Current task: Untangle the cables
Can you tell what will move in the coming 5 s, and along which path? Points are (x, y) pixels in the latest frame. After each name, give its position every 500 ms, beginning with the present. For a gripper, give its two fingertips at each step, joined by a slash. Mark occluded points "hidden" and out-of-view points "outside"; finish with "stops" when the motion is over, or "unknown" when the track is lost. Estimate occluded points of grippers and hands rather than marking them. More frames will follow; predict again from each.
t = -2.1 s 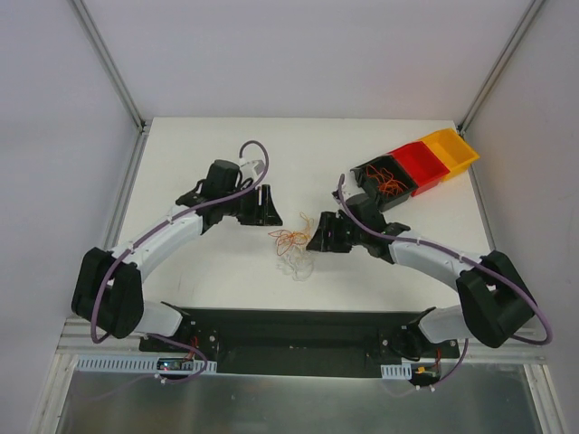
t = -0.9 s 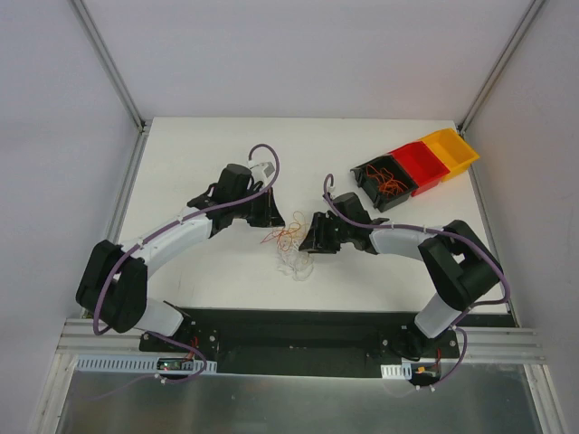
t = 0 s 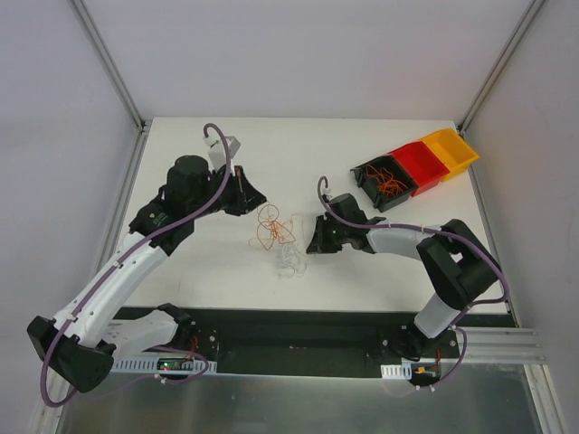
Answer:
yellow cable: (285, 230) (302, 230) (312, 217) (318, 184) (348, 142) (352, 182) (342, 233) (331, 250) (333, 250) (345, 255) (341, 253)
yellow cable: (271, 232) (299, 250) (309, 258) (309, 259) (303, 252) (307, 256) stops
orange cable: (274, 228) (304, 261) (318, 278) stops
white cable: (290, 257) (288, 250) (286, 247) (287, 250) (286, 253) (282, 251) stops
robot's left gripper: (265, 197)/(266, 197) (239, 145)/(240, 145) (252, 205)/(279, 210) (295, 221)/(316, 223) (286, 242)/(304, 239) (272, 215)/(295, 219) (269, 173)/(293, 186) (264, 185)/(288, 201) (257, 184)/(283, 200) stops
robot's right gripper: (307, 251)/(307, 251) (323, 250)/(323, 250) (325, 214)/(325, 214) (322, 167)/(322, 167) (372, 82)/(372, 82) (371, 135)/(371, 135) (379, 225)/(379, 225) (363, 248)/(364, 247) (356, 244)/(374, 239) (322, 228)/(342, 222) (327, 225)/(327, 225)

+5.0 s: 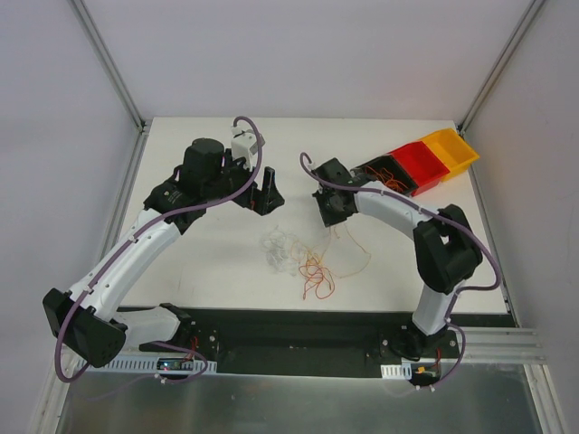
yellow cable: (341, 253) (353, 258) (356, 260) (356, 260) (363, 240) (386, 174) hidden hidden hidden hidden hidden
robot's right gripper: (327, 225)/(327, 225) (350, 227)/(350, 227) (344, 233)/(361, 229) (349, 237)/(356, 236) (356, 233)/(356, 233) (425, 142)/(425, 142) (447, 122)/(447, 122) (428, 157)/(428, 157) (419, 169)/(419, 169) (411, 173)/(421, 177) (411, 169)/(433, 176)

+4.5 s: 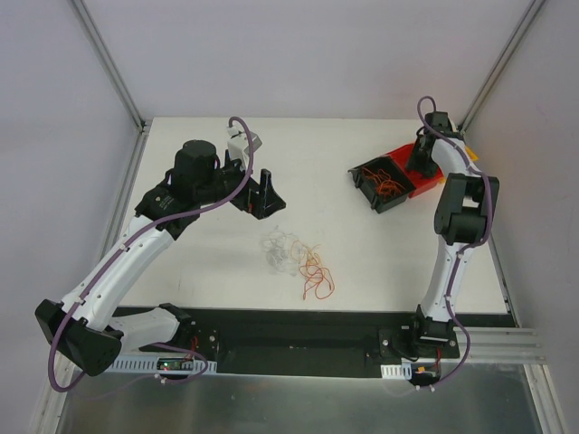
yellow cable: (308, 258) (308, 258) (306, 256) (303, 253) (299, 251) (298, 218) (300, 186) (330, 173) (403, 168) (420, 167) (418, 167)
orange cable: (318, 278) (318, 278) (314, 276) (307, 271) (301, 266) (297, 270) (296, 278) stops
robot's left gripper: (262, 187)/(286, 203) (264, 188)/(287, 204) (276, 201)/(298, 212) (278, 219)/(300, 221) (279, 235)/(298, 232) (291, 238)/(309, 233) (262, 232)/(283, 222) (258, 199)/(280, 196) (264, 172)/(285, 180) (257, 182)/(279, 191) (257, 182)/(279, 191)
robot's right gripper: (410, 173)/(421, 177) (408, 171)/(430, 178) (317, 260)/(331, 255) (313, 259)/(313, 259) (298, 235)/(298, 235) (289, 208)/(289, 208) (313, 129)/(313, 129) (348, 163)/(348, 163) (435, 141)/(435, 141) (449, 132)/(449, 132) (419, 164)/(419, 164)

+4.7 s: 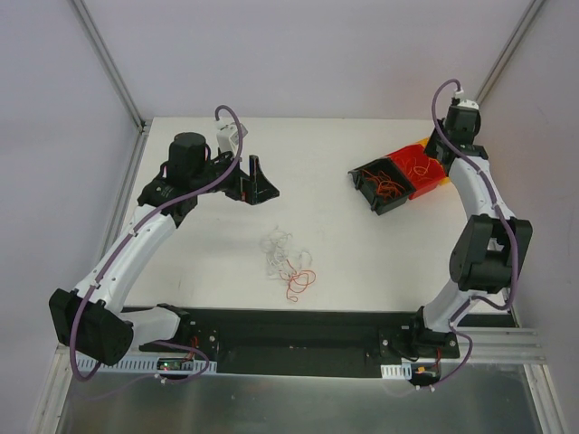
orange cable: (298, 281) (298, 281) (298, 281) (298, 281) (298, 281) (297, 279) (299, 270) (311, 223) (335, 150) (387, 158) (430, 167)
robot's left gripper: (257, 182)/(279, 191) (258, 183)/(280, 192) (260, 187)/(282, 194) (267, 198)/(287, 202) (278, 242)/(301, 252) (271, 244)/(296, 253) (285, 254)/(308, 264) (279, 235)/(303, 239) (270, 232)/(293, 234) (259, 224)/(283, 224) (259, 224)/(284, 224)
robot's right gripper: (431, 148)/(431, 148) (415, 164)/(424, 167) (381, 181)/(397, 186) (307, 274)/(323, 268) (307, 284)/(321, 281) (309, 281)/(309, 281) (309, 257)/(309, 257) (315, 200)/(315, 200) (357, 108)/(357, 108) (426, 126)/(426, 126) (458, 123)/(458, 123)

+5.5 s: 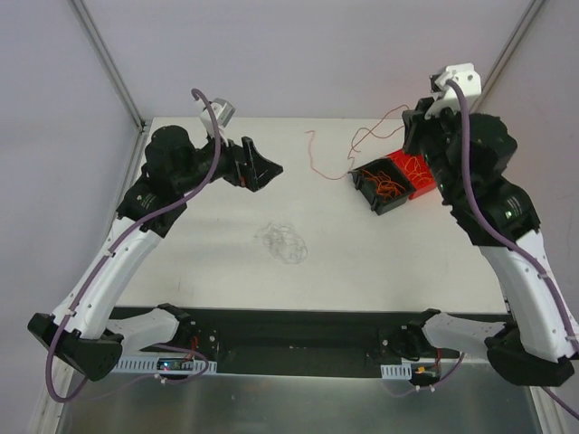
orange cable: (358, 145) (407, 98) (415, 112) (414, 130) (399, 154) (386, 176) (384, 182) stops
robot's left gripper: (257, 154)/(283, 167) (254, 179)/(280, 193) (253, 179)/(280, 193) (254, 179)/(280, 193) (254, 180)/(280, 193) (254, 180)/(280, 193) (254, 180)/(280, 193) (255, 181)/(281, 194) (258, 185)/(284, 196) (238, 238)/(264, 239) (233, 254)/(259, 252)
robot's right gripper: (405, 111)/(405, 111) (435, 64)/(435, 64) (445, 66)/(445, 66) (429, 96)/(429, 96) (421, 122)/(421, 122) (409, 152)/(409, 152) (395, 179)/(395, 179) (387, 184)/(400, 184) (342, 201)/(363, 199) (290, 237)/(303, 231) (272, 224)/(278, 220)

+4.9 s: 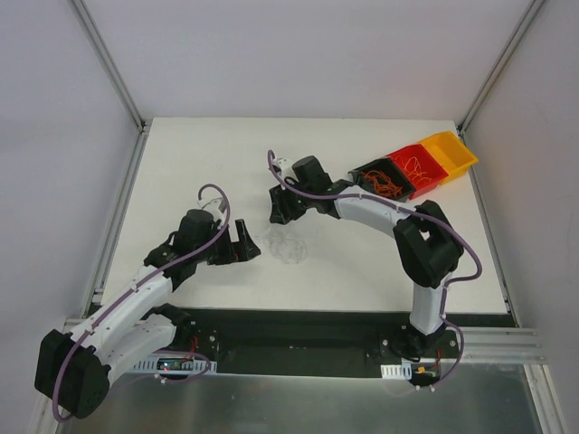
white cable: (281, 241) (281, 241) (284, 241) (287, 225) (295, 208) (302, 191) (314, 193) (314, 190) (315, 190) (316, 186) (313, 200)
robot's left gripper: (233, 253)/(259, 251) (235, 252)/(262, 250) (249, 234)/(275, 230) (264, 227)/(288, 220) (266, 223)/(288, 216) (258, 204)/(278, 206) (281, 181)/(295, 195) (301, 179)/(322, 188) (300, 182)/(311, 183) (280, 201)/(295, 204) (283, 182)/(291, 194)
robot's right gripper: (271, 221)/(279, 216) (275, 229)/(275, 229) (279, 220)/(279, 220) (276, 189)/(276, 189) (301, 83)/(301, 83) (300, 133)/(300, 133) (327, 163)/(327, 163) (323, 166)/(323, 166) (322, 158)/(322, 158) (328, 146)/(328, 146) (328, 153)/(328, 153)

